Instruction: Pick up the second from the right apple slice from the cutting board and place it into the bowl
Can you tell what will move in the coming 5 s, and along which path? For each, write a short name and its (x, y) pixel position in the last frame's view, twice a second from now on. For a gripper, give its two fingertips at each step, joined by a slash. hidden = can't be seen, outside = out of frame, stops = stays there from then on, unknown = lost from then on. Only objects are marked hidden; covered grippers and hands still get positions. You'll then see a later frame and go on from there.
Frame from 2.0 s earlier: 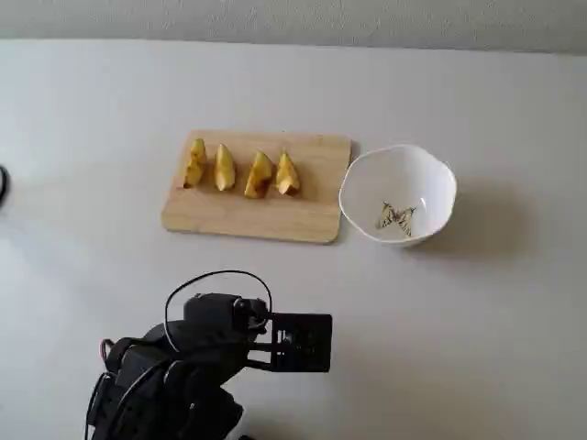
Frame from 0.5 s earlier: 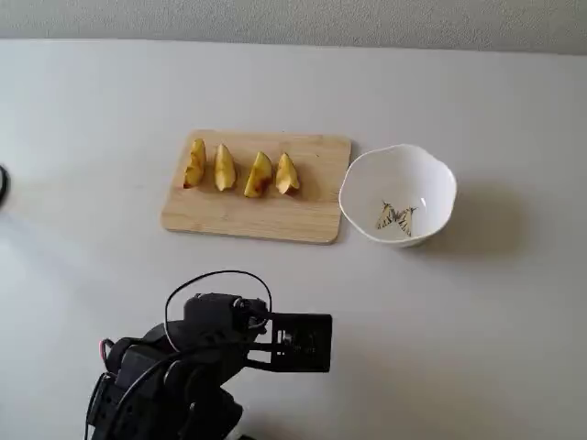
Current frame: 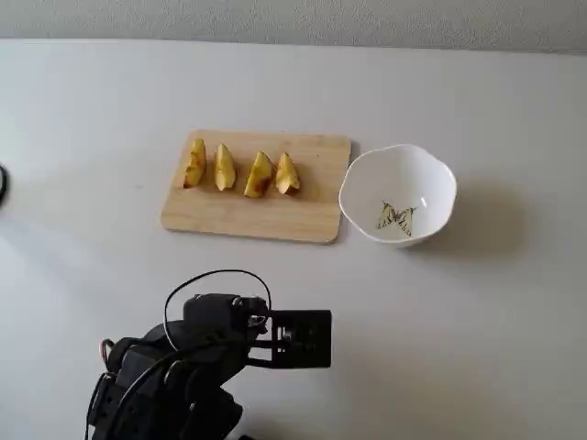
apple slice: (259, 175) (259, 175) (259, 175) (259, 175) (260, 176) (265, 178) (246, 155) (311, 122) (361, 157) (403, 211) (403, 211)
gripper: (265, 313)/(265, 310) (243, 256)/(220, 219) (246, 188)/(225, 161) (253, 173)/(234, 148) (264, 178)/(246, 155) (271, 187)/(265, 179) (251, 168)/(246, 160) (301, 112)/(296, 99) (409, 174)/(408, 161) (388, 142)/(377, 33) (163, 14)/outside

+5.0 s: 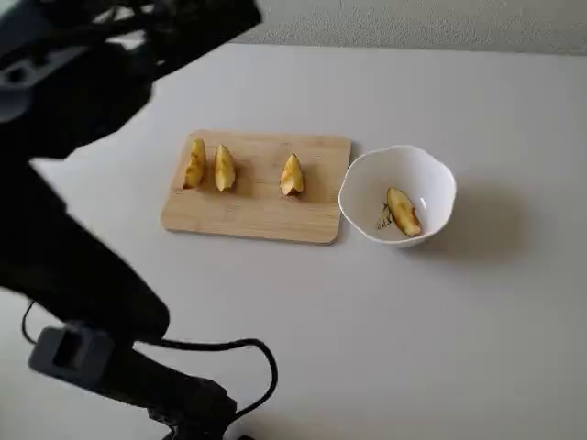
gripper: (163, 14)/outside (16, 122)/(16, 122) (209, 228)/(209, 228) (258, 291)/(258, 291) stops

